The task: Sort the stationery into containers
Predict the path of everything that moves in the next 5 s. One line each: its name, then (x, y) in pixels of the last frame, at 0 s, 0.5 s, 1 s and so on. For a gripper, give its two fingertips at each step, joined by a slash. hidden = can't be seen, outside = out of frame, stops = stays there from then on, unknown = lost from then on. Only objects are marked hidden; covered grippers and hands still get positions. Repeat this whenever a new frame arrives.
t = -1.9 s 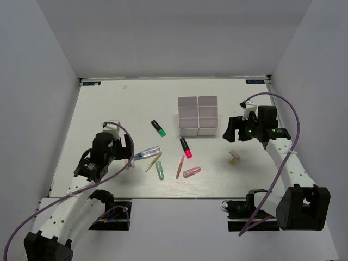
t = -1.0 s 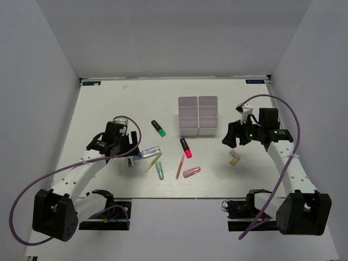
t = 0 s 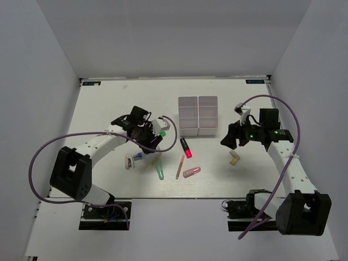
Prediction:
clear glue bottle with blue cap: (147, 153) (147, 153) (147, 150) (152, 133) (172, 91) (184, 84) (189, 93) (191, 100) (193, 93) (191, 94) (190, 97)
robot's left gripper: (150, 143)/(154, 151) (152, 145)/(156, 153) (155, 145)/(157, 150) (156, 125)/(160, 129) (174, 74)/(178, 77) (185, 73)/(188, 75) (191, 84)/(193, 86) (196, 94)/(198, 97) (198, 85)/(200, 88) (197, 87)/(199, 91) (196, 90)/(198, 95)
robot's right gripper: (221, 142)/(230, 136) (221, 142)/(229, 136) (223, 142)/(231, 137) (227, 140)/(227, 140) (223, 148)/(223, 148) (222, 149)/(222, 149) (223, 148)/(223, 148) (224, 147)/(224, 147) stops

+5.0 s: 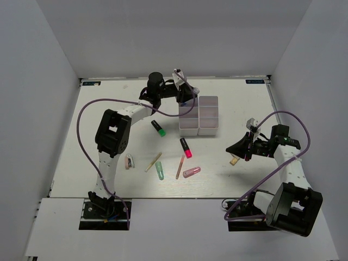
black highlighter with green cap: (158, 128) (158, 128) (158, 128) (158, 128) (158, 128) (157, 127) (156, 127) (155, 127) (154, 128) (165, 126) (200, 103)
robot's left gripper: (196, 91)/(198, 95) (196, 96)/(198, 102) (196, 95)/(199, 102) (164, 85)/(169, 85) (151, 122)/(161, 119) (152, 133)/(161, 129) (152, 128)/(160, 123) (149, 124)/(157, 121) (150, 125)/(154, 124) (164, 121)/(169, 121) (204, 93)/(208, 96)
robot's right gripper: (226, 149)/(226, 149) (226, 149)/(226, 149) (227, 149)/(227, 149) (232, 134)/(235, 127) (238, 139)/(253, 132) (249, 133)/(252, 133) (247, 135)/(249, 134) (246, 135)/(249, 134) (246, 135)/(249, 134) (244, 135)/(244, 135) (240, 137)/(242, 136)

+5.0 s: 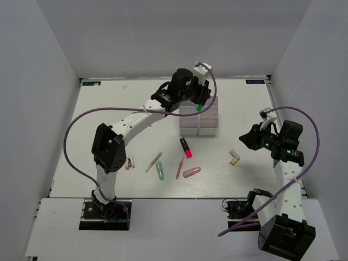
black highlighter with green cap: (202, 102) (214, 98) (212, 100) (210, 100) (209, 102) hidden (212, 104) hidden (212, 104) stops
robot's left gripper: (206, 93)/(210, 96) (221, 88)/(224, 92) (219, 90)/(221, 94) (215, 89)/(217, 93) (212, 91)/(215, 95) (210, 89)/(216, 97) (193, 93)/(193, 93) (122, 154)/(138, 152) (106, 160)/(124, 156) (105, 163)/(123, 160) (105, 163)/(122, 159)
robot's right gripper: (240, 137)/(242, 136) (239, 139)/(241, 138) (239, 139)/(242, 138) (239, 139)/(242, 138) (238, 139)/(242, 137) (237, 139)/(243, 137) (229, 143)/(234, 139) (202, 142)/(207, 136) (189, 158)/(197, 148) (181, 151)/(190, 144) (180, 150)/(188, 144)

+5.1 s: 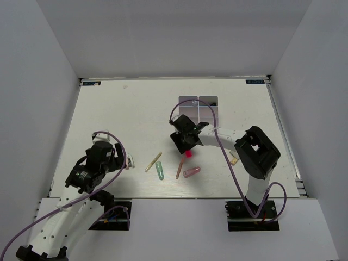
black highlighter with pink cap: (185, 148) (184, 148) (182, 149) (181, 151) (183, 140) hidden hidden hidden hidden hidden hidden
robot's right gripper: (181, 150)/(189, 145) (180, 150)/(186, 147) (179, 151)/(182, 148) (177, 154)/(180, 151) (181, 132)/(183, 128) (204, 99)/(206, 94) (212, 87)/(212, 82) (218, 95)/(217, 90) (217, 99)/(216, 95) (215, 103)/(214, 98) (213, 103)/(212, 99)

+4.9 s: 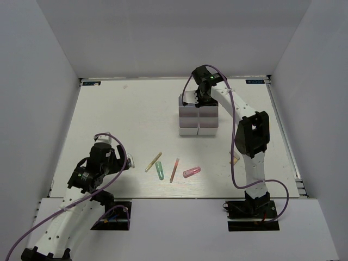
small pink stapler: (129, 162) (129, 162) (129, 162) (129, 161) (129, 161) (130, 159) (154, 131) (179, 117) hidden hidden hidden
robot's left gripper: (110, 165)/(127, 161) (110, 165)/(127, 161) (121, 166)/(124, 165) (120, 163)/(134, 158) (123, 161)/(133, 158) (125, 160)/(131, 159) (152, 129)/(158, 129) (181, 109)/(186, 113) (190, 109)/(194, 114) (192, 110)/(195, 115) (191, 106)/(194, 112)
robot's right gripper: (213, 103)/(213, 99) (213, 105)/(212, 98) (207, 101)/(208, 92) (198, 139)/(205, 129) (200, 141)/(208, 131) (201, 141)/(209, 131) (202, 142)/(210, 132) (211, 134)/(222, 126) (223, 128)/(229, 124) stops

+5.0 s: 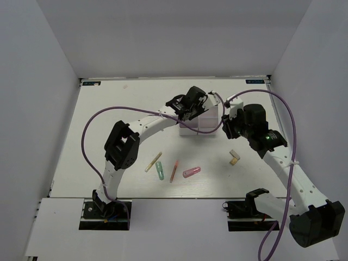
translucent pink tube: (191, 172) (191, 172) (191, 172) (191, 172) (191, 172) (191, 172) (191, 172) hidden (191, 172) (192, 172) (195, 164)
robot's left gripper: (191, 106)/(194, 112) (189, 105)/(192, 111) (187, 109)/(189, 114) (187, 104)/(190, 109) (147, 125)/(161, 129) (117, 160)/(133, 159) (116, 157)/(131, 155) stops
robot's right gripper: (223, 128)/(229, 124) (222, 128)/(230, 124) (221, 129)/(231, 123) (221, 129)/(229, 124) (207, 146)/(210, 142) (202, 173)/(199, 163) (195, 177)/(191, 167) (189, 177)/(186, 168) (187, 176)/(186, 172) (188, 176)/(187, 172) (191, 168)/(190, 164)

